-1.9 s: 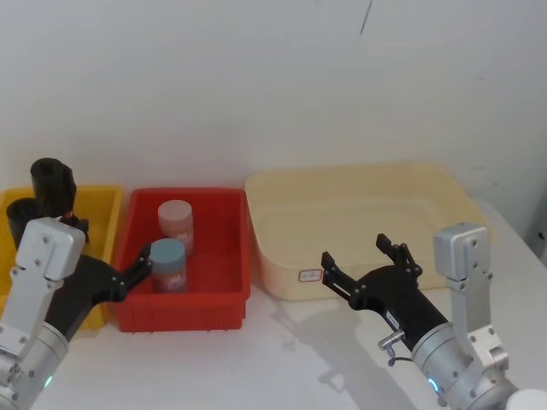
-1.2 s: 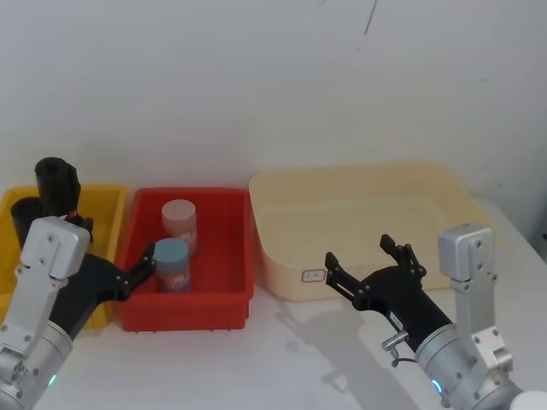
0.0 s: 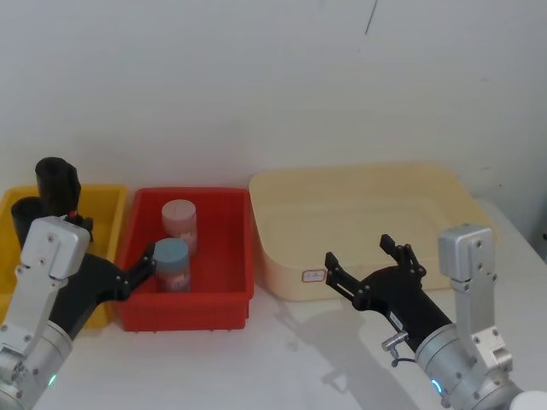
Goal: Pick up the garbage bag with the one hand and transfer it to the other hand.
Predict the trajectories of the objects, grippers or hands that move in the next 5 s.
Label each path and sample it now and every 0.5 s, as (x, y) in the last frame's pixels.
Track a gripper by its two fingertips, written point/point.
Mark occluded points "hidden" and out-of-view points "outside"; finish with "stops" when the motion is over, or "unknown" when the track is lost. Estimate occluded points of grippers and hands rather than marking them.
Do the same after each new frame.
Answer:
black garbage bag roll: (37, 252) (37, 252) (37, 252) (37, 252) (37, 252) (37, 252) (38, 246) (40, 239) (47, 198) (65, 144) (107, 144)
robot's left gripper: (94, 219)/(152, 244) (71, 228)/(132, 251) (13, 246)/(78, 264) outside/(50, 256) outside/(56, 236) (6, 211)/(63, 226) (22, 211)/(55, 220) (27, 209)/(53, 216) (34, 148)/(57, 157) (53, 89)/(74, 101) (95, 96)/(114, 108)

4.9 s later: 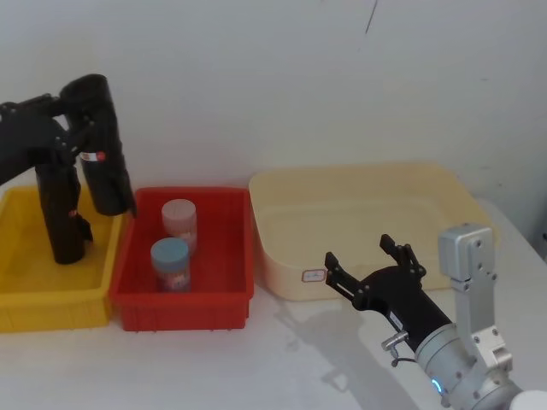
black garbage bag roll: (98, 144) (140, 141) (174, 145) (196, 152) (214, 160) (227, 165) (229, 167) (232, 170) (233, 171) (237, 167) (240, 164)
robot's left gripper: (88, 95)/(108, 108) (132, 93)/(150, 105) (171, 97)/(188, 109) (190, 104)/(206, 116) (211, 111)/(227, 123) (229, 115)/(245, 127) (235, 116)/(251, 128) (239, 116)/(254, 127) stops
robot's right gripper: (325, 251)/(378, 233) (317, 239)/(369, 221) (290, 232)/(341, 208) (259, 232)/(309, 204) (238, 228)/(288, 201) (221, 216)/(271, 189) (200, 209)/(251, 183) (187, 199)/(237, 174) (198, 186)/(247, 165) (212, 177)/(241, 166) (214, 176)/(242, 165)

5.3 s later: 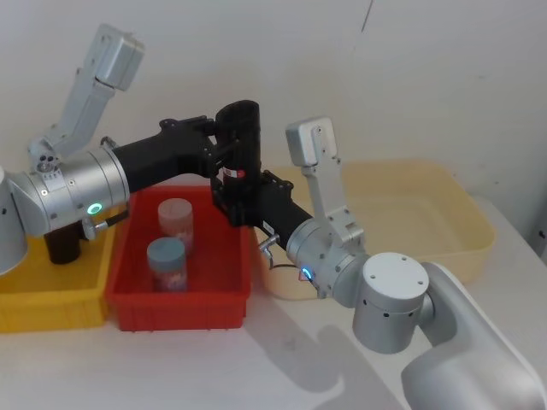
black garbage bag roll: (240, 164) (256, 160) (295, 143) (343, 143) (365, 182) (374, 220) stops
robot's left gripper: (241, 119)/(256, 130) (234, 113)/(265, 136) (228, 111)/(269, 140) (205, 113)/(248, 140) (156, 120)/(206, 142) (129, 124)/(181, 144) (120, 126)/(173, 145) stops
robot's right gripper: (215, 176)/(243, 165) (230, 172)/(258, 162) (271, 151)/(299, 144) (320, 153)/(348, 147) (343, 173)/(371, 167) (341, 182)/(387, 171) (341, 182)/(390, 169) (347, 149)/(400, 135) (344, 109)/(401, 92) (309, 125)/(364, 105) (249, 177)/(299, 151)

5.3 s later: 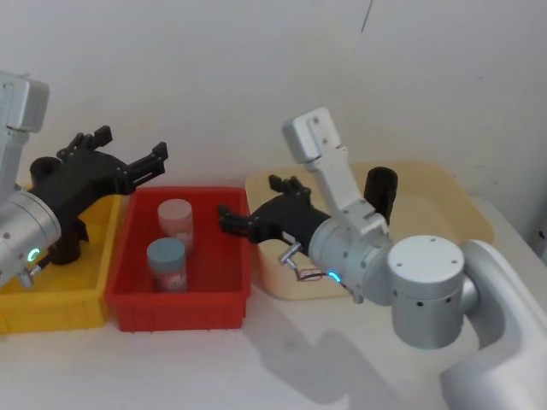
small jar with blue lid: (168, 266) (168, 266) (168, 266) (168, 266) (168, 266) (168, 266) (168, 266) (168, 265) (173, 243) (216, 201) (272, 173)
robot's right gripper: (219, 205)/(267, 176) (180, 234)/(226, 200) (159, 255)/(204, 218) (147, 265)/(191, 228) (143, 268)/(186, 232) (140, 270)/(182, 234) (139, 272)/(180, 237) (144, 259)/(173, 237) (147, 237)/(178, 217) (194, 183)/(227, 169) (266, 148)/(300, 141)

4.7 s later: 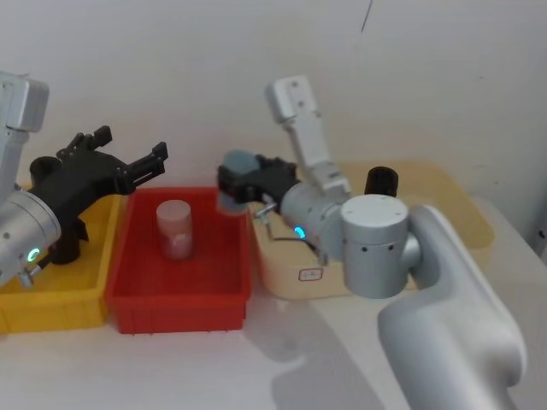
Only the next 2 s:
small jar with blue lid: (237, 183) (296, 167) (295, 239) (302, 261) (296, 257)
robot's right gripper: (226, 164)/(259, 153) (285, 149)/(318, 143) (296, 154)/(344, 148) (299, 144)/(351, 136) (283, 164)/(337, 146)

